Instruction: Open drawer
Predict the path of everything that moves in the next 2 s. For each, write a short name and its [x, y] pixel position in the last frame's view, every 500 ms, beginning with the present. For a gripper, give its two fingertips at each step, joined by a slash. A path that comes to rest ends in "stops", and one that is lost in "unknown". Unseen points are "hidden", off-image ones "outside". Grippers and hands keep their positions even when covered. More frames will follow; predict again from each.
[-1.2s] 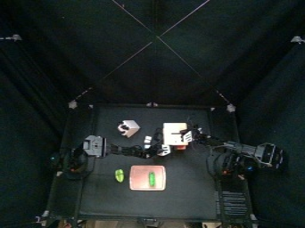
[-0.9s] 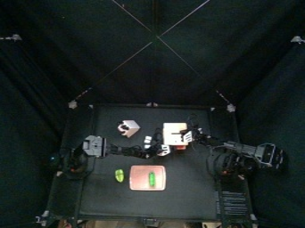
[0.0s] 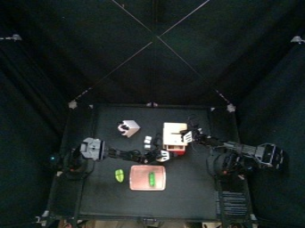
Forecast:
robot's left gripper: [173, 157]/[178, 157] [174, 162]/[178, 162] [175, 166]/[178, 167] [174, 164]/[180, 165] [177, 163]/[183, 162]

